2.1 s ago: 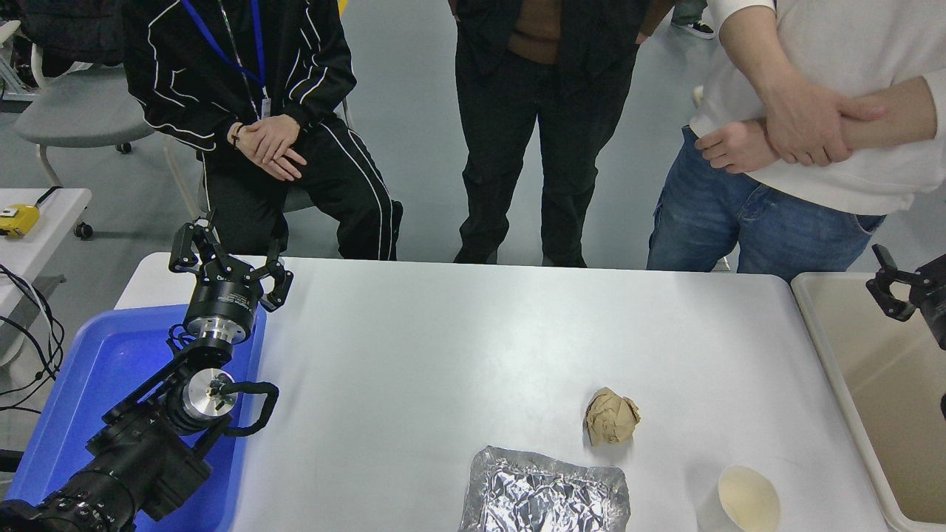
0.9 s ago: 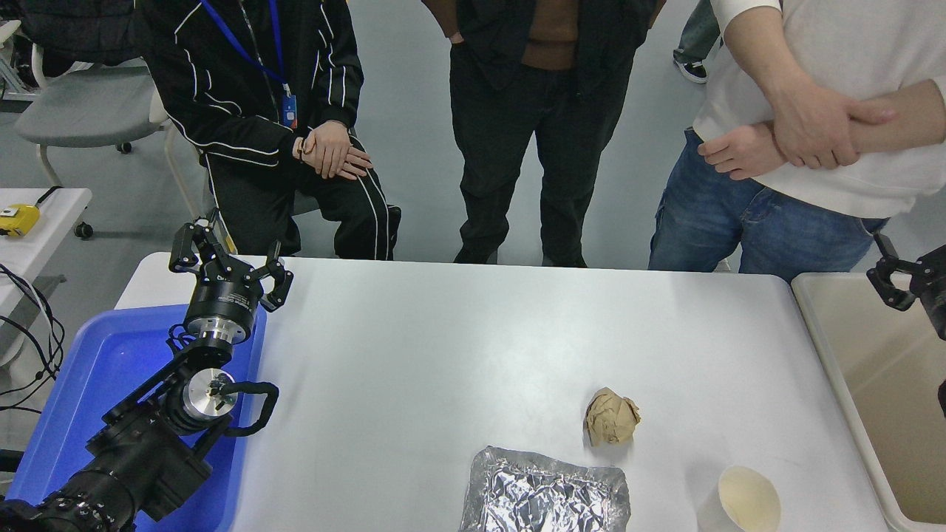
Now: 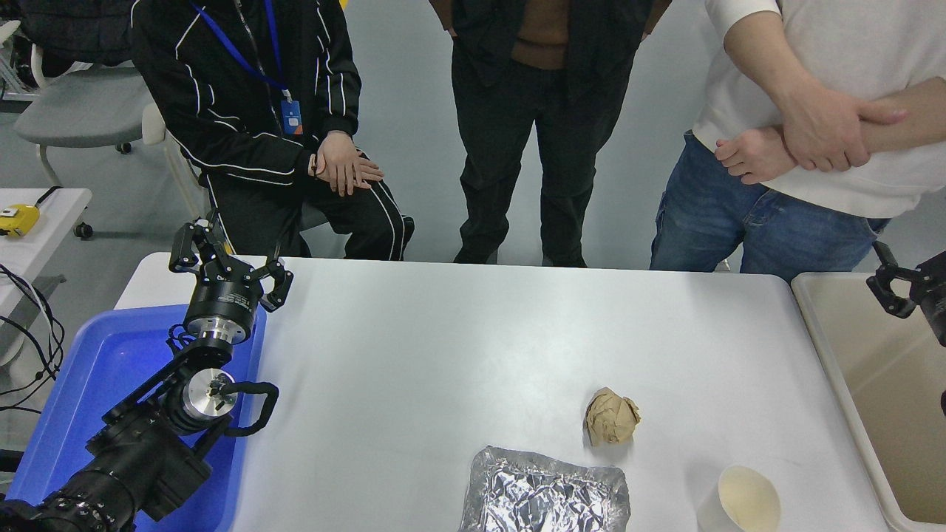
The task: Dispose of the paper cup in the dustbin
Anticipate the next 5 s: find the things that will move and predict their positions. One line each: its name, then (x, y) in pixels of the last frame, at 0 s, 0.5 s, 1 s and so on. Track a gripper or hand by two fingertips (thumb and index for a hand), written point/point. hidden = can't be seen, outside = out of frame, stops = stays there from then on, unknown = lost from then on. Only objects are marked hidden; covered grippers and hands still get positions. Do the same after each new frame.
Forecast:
white paper cup: (739, 504) (739, 504) (739, 504) (739, 504) (739, 504) (739, 504) (739, 504) (739, 504) (740, 502) (748, 488) (749, 473)
right gripper: (877, 244)/(944, 217) (890, 260)/(944, 244) (891, 283)/(933, 259) (867, 310)/(866, 260) (778, 335)/(782, 328) (796, 449)/(793, 439) (779, 489)/(774, 476) (741, 499)/(732, 486) (738, 500)/(731, 488) (773, 489)/(761, 475) (780, 472)/(763, 461)
seated person's left hand: (374, 164)/(383, 177) (378, 161)/(387, 173) (378, 160)/(390, 170) (375, 160)/(387, 172) (372, 165)/(381, 178) (366, 179)/(361, 193) (354, 184)/(354, 202) (352, 186)/(354, 203) (355, 186)/(352, 199) (358, 183)/(350, 195) (345, 192)/(350, 204)
seated person's right hand: (319, 163)/(333, 191) (321, 163)/(334, 188) (321, 162)/(329, 185) (320, 159)/(326, 179) (317, 156)/(323, 172) (313, 153)/(318, 168) (317, 157)/(327, 175) (323, 158)/(333, 177) (325, 160)/(338, 177) (327, 163)/(341, 177) (315, 164)/(330, 180)
white-sweater person's left hand: (718, 145)/(721, 157) (698, 137)/(707, 148) (704, 119)/(710, 131) (731, 102)/(738, 113) (769, 68)/(775, 78) (755, 67)/(761, 80) (719, 94)/(719, 110) (692, 112)/(696, 127) stops
white-sweater person's right hand: (906, 112)/(865, 163) (867, 96)/(831, 142) (851, 72)/(827, 114) (882, 51)/(856, 91) (914, 22)/(886, 58) (902, 23)/(874, 63) (866, 45)/(840, 88) (835, 62)/(813, 103) stops

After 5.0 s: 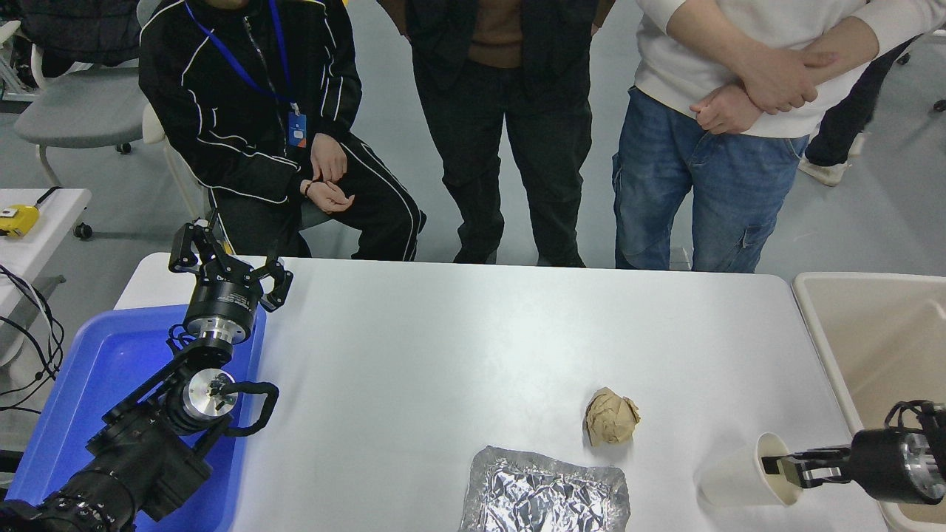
white paper cup: (749, 473) (763, 392) (838, 321) (921, 297) hidden hidden hidden hidden hidden hidden hidden
right gripper: (780, 471)/(763, 461) (797, 394)/(780, 385) (872, 330)/(856, 322) outside outside outside outside outside outside outside outside
white-sweater person's left hand: (692, 109)/(701, 124) (691, 116)/(682, 132) (693, 114)/(677, 133) (695, 112)/(680, 135) (693, 115)/(671, 139) (695, 123)/(683, 136) (693, 125)/(686, 141) (690, 124)/(692, 140) (684, 129)/(689, 140) (686, 124)/(677, 135) (685, 127)/(688, 137)

